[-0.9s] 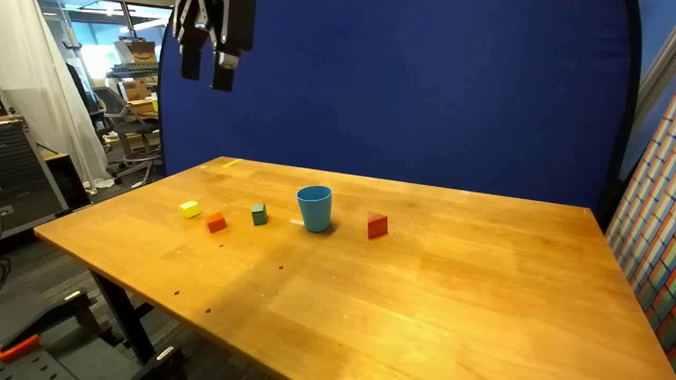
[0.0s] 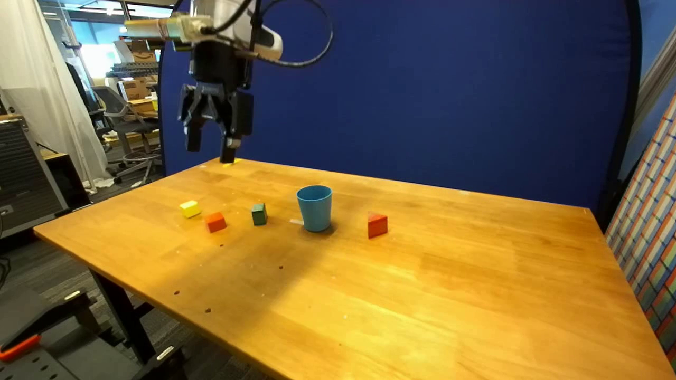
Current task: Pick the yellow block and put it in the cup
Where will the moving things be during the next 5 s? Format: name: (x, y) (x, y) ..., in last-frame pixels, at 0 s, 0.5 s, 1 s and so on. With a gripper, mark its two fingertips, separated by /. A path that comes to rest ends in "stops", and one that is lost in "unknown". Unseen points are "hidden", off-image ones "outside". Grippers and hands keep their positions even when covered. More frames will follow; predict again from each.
yellow block: (190, 209) (190, 209) (190, 209) (190, 209) (190, 210) (189, 209) (202, 207) (261, 168) hidden hidden hidden
gripper: (227, 163)/(195, 153) (208, 214)/(174, 207) (197, 218)/(163, 212) (185, 219)/(150, 213) (191, 218)/(157, 215) (200, 216)/(175, 215) (210, 212)/(198, 212) (272, 174)/(262, 175) (308, 152)/(298, 153) (328, 166)/(318, 166) (332, 172)/(308, 171)

